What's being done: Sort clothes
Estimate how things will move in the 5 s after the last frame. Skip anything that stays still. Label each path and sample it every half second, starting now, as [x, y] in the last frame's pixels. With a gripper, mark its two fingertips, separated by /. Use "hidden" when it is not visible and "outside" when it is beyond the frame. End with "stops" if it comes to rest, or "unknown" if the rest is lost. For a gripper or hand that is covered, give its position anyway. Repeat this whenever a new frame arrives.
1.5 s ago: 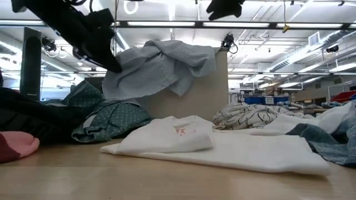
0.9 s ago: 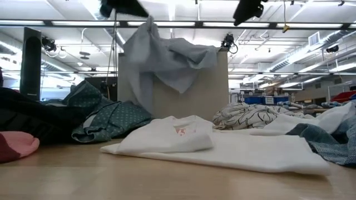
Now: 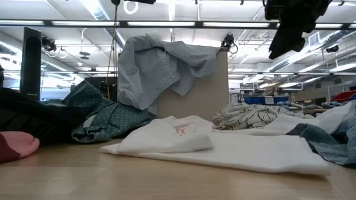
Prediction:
light blue shirt: [159, 70] [159, 71] [159, 71] [164, 62] [173, 46] [172, 46] [166, 60] [165, 64] [164, 69] hidden hidden
beige storage box: [173, 90] [173, 90] [173, 90] [173, 90] [173, 90] [173, 90] [173, 90] [173, 90] [173, 90] [169, 90] [162, 91]
robot's left gripper: [153, 2]/outside [141, 12]/[145, 8] [138, 35]/[143, 35] [140, 48]/[140, 48] [167, 2]/[167, 2] [171, 11]/[171, 11] [174, 31]/[178, 29] [172, 37]/[177, 35] [181, 74]/[186, 73] [147, 95]/[150, 95] [157, 79]/[160, 79]
robot's right gripper: [270, 50]/[270, 58] [266, 43]/[267, 50] [265, 35]/[265, 43] [266, 31]/[266, 40] [263, 40]/[263, 47] stops

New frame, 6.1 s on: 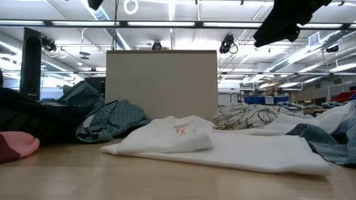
white T-shirt with red label: [211, 146] [211, 146] [211, 145] [210, 145] [210, 145] [210, 145] [210, 145] [210, 145] [209, 144] [170, 66] [166, 14]
robot's left gripper: outside [113, 18]/[111, 12] [110, 28]/[108, 21] [105, 29]/[102, 23] [105, 30]/[102, 23] [105, 30]/[102, 24] [105, 30]/[102, 24] [105, 30]/[102, 23] [105, 30]/[102, 23] [105, 31]/[102, 24] [106, 34]/[103, 28]
robot's right gripper: [254, 38]/[254, 45] [217, 64]/[218, 73] [184, 92]/[184, 96] [174, 118]/[172, 117] [175, 114]/[172, 113] [175, 115]/[173, 113] [182, 84]/[182, 84] [181, 107]/[180, 107] [181, 124]/[181, 123] [188, 8]/[188, 8] outside

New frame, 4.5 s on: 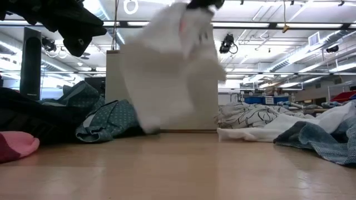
white T-shirt with red label: [170, 66] [166, 14] [169, 40] hidden hidden hidden hidden hidden hidden hidden hidden
white garment with black line pattern: [255, 117] [255, 117] [255, 117] [255, 117] [255, 117] [255, 117] [255, 117] [255, 117] [261, 93] [238, 66] [214, 38]
robot's left gripper: [105, 31]/[102, 24] [106, 34]/[103, 28] [106, 39]/[103, 33] [106, 39]/[103, 32] [106, 41]/[104, 35] [107, 41]/[105, 36] [108, 42]/[105, 36] [108, 42]/[105, 36] [109, 43]/[108, 38] [107, 57]/[107, 53] [102, 74]/[103, 73]
robot's right gripper: [188, 8]/[188, 8] outside [181, 12]/[182, 13] [182, 21]/[185, 23] [220, 21]/[222, 25] [251, 57]/[252, 60] [253, 99]/[255, 99] [268, 119]/[268, 119] [256, 53]/[256, 53] outside outside

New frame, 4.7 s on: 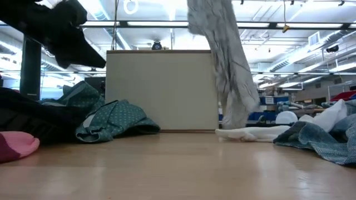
white garment with black line pattern: [225, 49] [206, 31] [173, 21] [181, 52] [186, 64] stops
teal dotted garment: [99, 114] [99, 114] [99, 114] [99, 114] [99, 114] [99, 114] [99, 115] [98, 110] [96, 94] [95, 80] [101, 72]
robot's left gripper: [105, 65]/[106, 63] [99, 82]/[101, 82] [102, 85]/[103, 85] [115, 72]/[115, 71] [115, 72]/[115, 71] [95, 81]/[96, 80] [68, 110]/[69, 109] [79, 98]/[79, 98] [100, 16]/[100, 16] outside outside
robot's right gripper: outside outside outside [173, 34]/[173, 34] [169, 63]/[172, 66] [187, 29]/[190, 37] [216, 8]/[218, 18] [251, 17]/[254, 27] [249, 63]/[251, 75] [247, 82]/[249, 93] [243, 68]/[243, 80]

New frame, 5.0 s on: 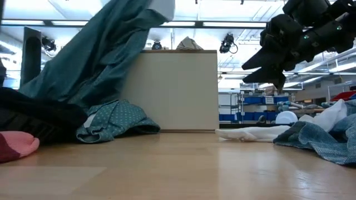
teal dotted garment: [101, 72] [107, 86] [107, 88] [106, 89] [106, 89] [108, 91] [105, 85] [122, 69] [136, 73] [139, 84] [142, 88]
robot's left gripper: outside [177, 11]/[178, 11] [161, 17]/[164, 15] outside [89, 36]/[93, 34] [80, 95]/[86, 96] [101, 52]/[101, 52] outside outside [169, 49]/[170, 48] [173, 87]/[177, 85]

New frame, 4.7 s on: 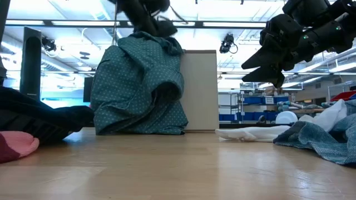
teal dotted garment: [139, 87] [144, 88] [149, 90] [152, 91] [152, 91] [152, 91] [152, 91] [156, 86] [165, 49] [172, 63] [174, 66]
robot's left gripper: [168, 67]/[171, 66] [174, 106]/[179, 104] [180, 78]/[184, 76] [158, 35]/[162, 32] [126, 55]/[128, 51] [103, 86]/[103, 86] [113, 108]/[113, 109] [149, 88]/[149, 88] [164, 29]/[164, 29] [163, 34]/[163, 34] [152, 36]/[152, 36]
robot's right gripper: [242, 67]/[242, 79] [242, 68]/[242, 80] [242, 68]/[242, 80] [243, 67]/[243, 79] [240, 85]/[238, 95] [208, 93]/[210, 90] [187, 97]/[187, 97] [159, 83]/[159, 83] [165, 21]/[165, 21] [178, 26]/[178, 26] [179, 31]/[179, 31]

